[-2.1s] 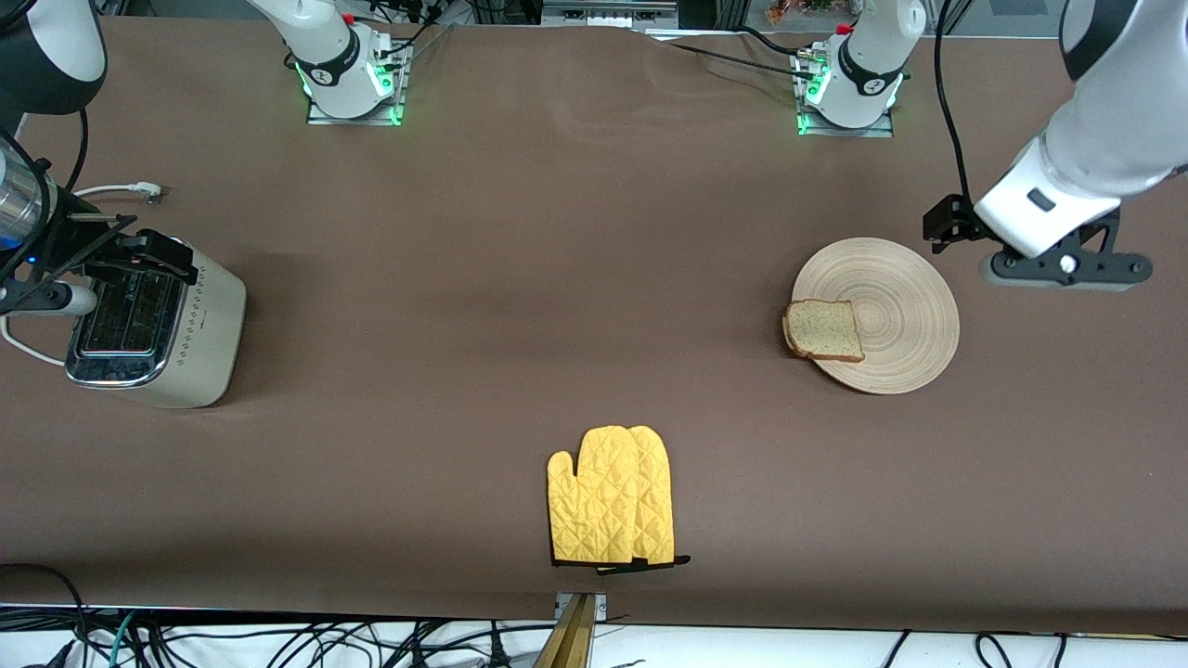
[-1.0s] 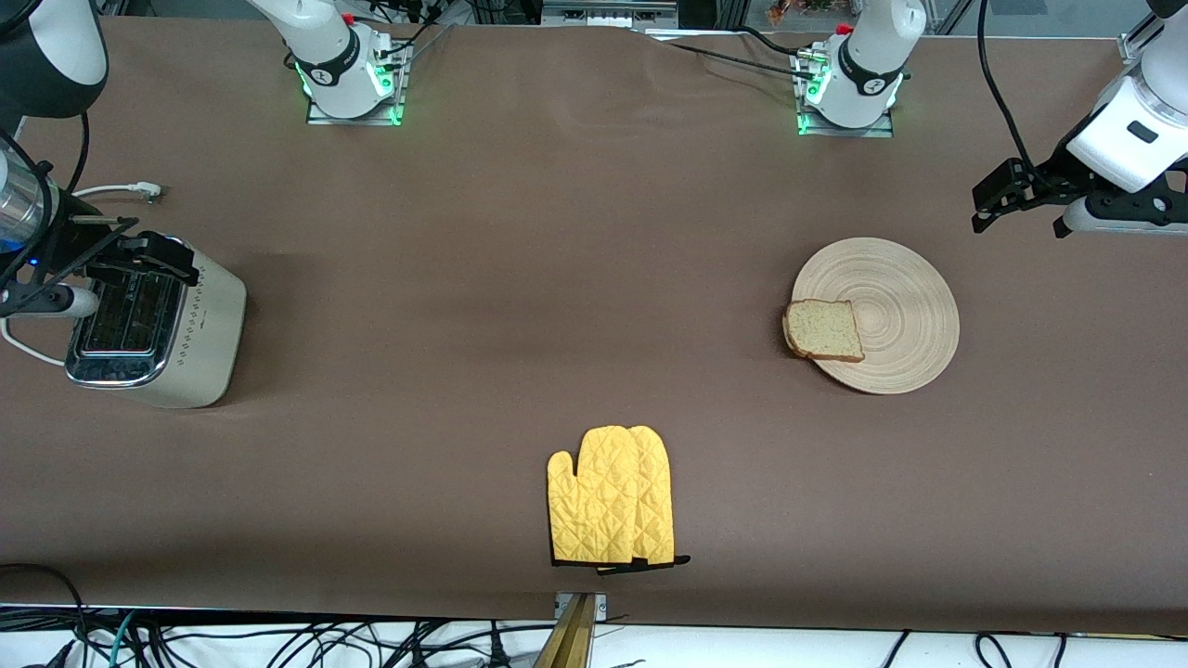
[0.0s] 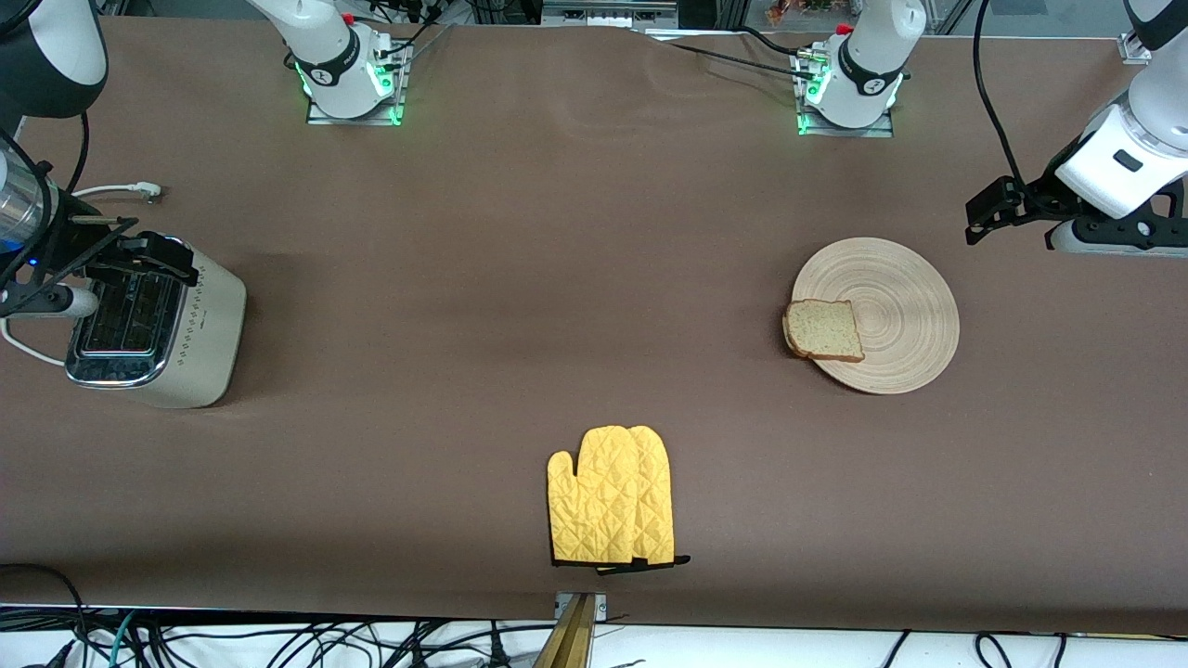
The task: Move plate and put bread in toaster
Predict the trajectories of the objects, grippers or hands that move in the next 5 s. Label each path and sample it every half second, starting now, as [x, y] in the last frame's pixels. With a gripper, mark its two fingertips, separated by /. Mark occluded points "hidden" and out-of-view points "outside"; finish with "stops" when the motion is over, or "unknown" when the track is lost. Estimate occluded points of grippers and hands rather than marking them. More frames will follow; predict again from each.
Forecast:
robot's left gripper: [972, 238]/[1044, 241] [976, 240]/[1048, 243] [971, 232]/[1043, 235] [965, 231]/[1036, 234] [962, 234]/[1033, 237] [966, 238]/[1032, 240] [986, 266]/[1039, 263] [993, 283]/[1020, 285] [970, 289]/[980, 299] [939, 297]/[942, 303] [930, 301]/[930, 302]

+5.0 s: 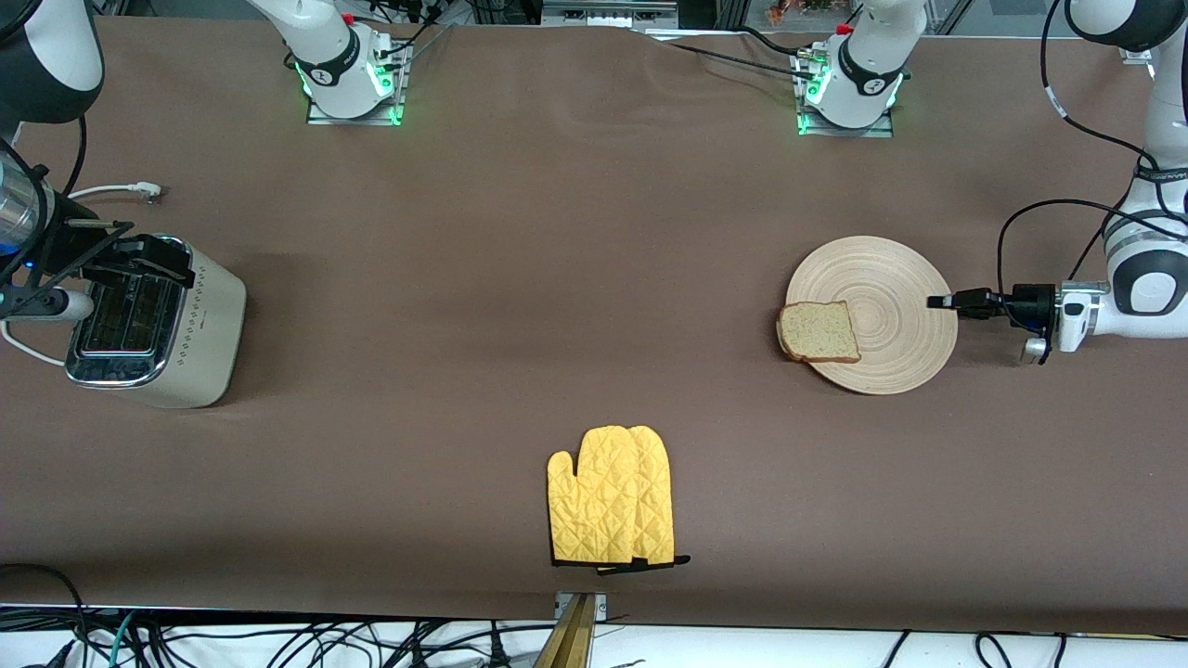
round wooden plate: [871, 315] [825, 333] [733, 331] [638, 327] [618, 328] stops
slice of bread: [817, 332] [772, 346] [679, 340] [582, 334] [564, 332] stops
robot's left gripper: [930, 301]/[930, 302] [886, 323]/[886, 324] [791, 320]/[791, 321] [687, 324]/[688, 325] [693, 327]/[698, 334] [771, 333]/[784, 350] [880, 336]/[915, 354] [931, 310]/[991, 320] [1003, 252]/[1083, 255] [999, 261]/[1074, 262] [1010, 253]/[1083, 251]
robot's right gripper: [122, 283]/[192, 284] [123, 283]/[193, 284] [133, 289]/[202, 290] [129, 293]/[196, 295] [170, 301]/[231, 301] [278, 309]/[326, 306] [406, 324]/[448, 321] [478, 331]/[519, 328] [507, 338]/[548, 335] [523, 340]/[544, 338] [531, 340]/[540, 339]

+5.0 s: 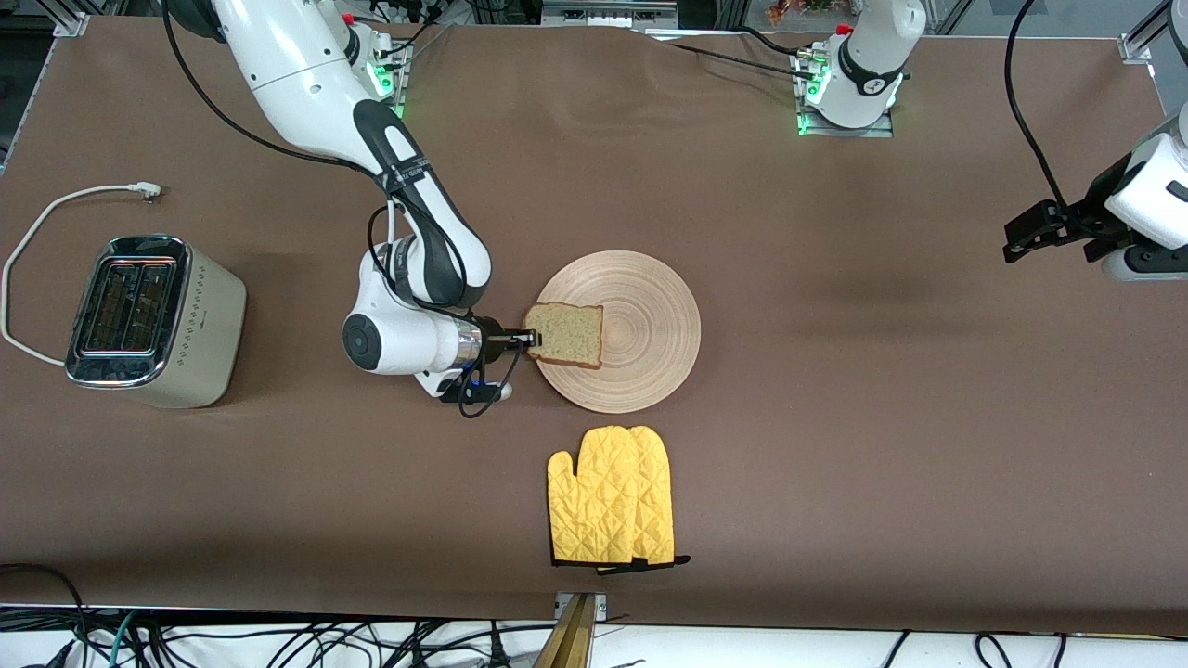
slice of bread: [564, 334] [562, 338] [462, 321] [289, 289] [117, 259] [70, 265] [68, 275] [81, 288] [77, 304] [83, 309] [91, 311]
robot's left gripper: [1009, 254]/[1083, 252] [1012, 246]/[1086, 244] [967, 249]/[1039, 252] [976, 245]/[1050, 246] stops
robot's right gripper: [531, 339]/[540, 339] [538, 339]/[542, 339] [466, 325]/[469, 324] [268, 285]/[273, 285] [70, 252]/[77, 252] [22, 263]/[29, 264] [28, 283]/[34, 283] [56, 301]/[62, 301] [34, 312]/[40, 312] [37, 321]/[43, 321] [49, 331]/[88, 333]

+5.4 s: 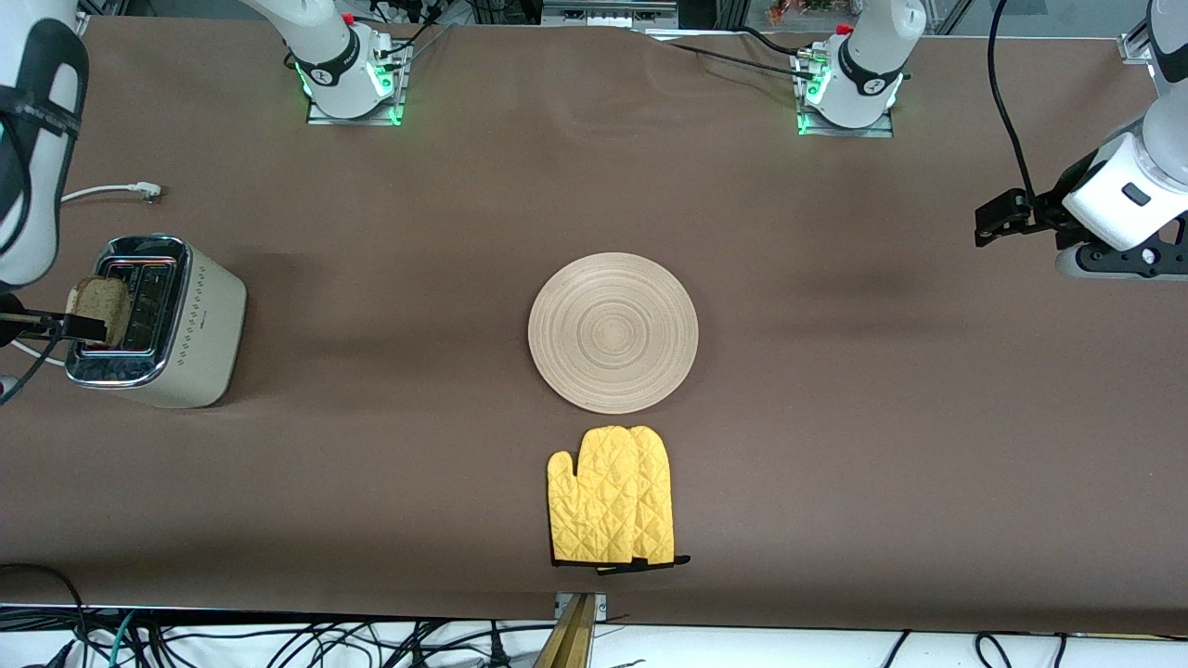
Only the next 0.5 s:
robot's right gripper: [35, 332]/[106, 335] [130, 332]/[197, 323]

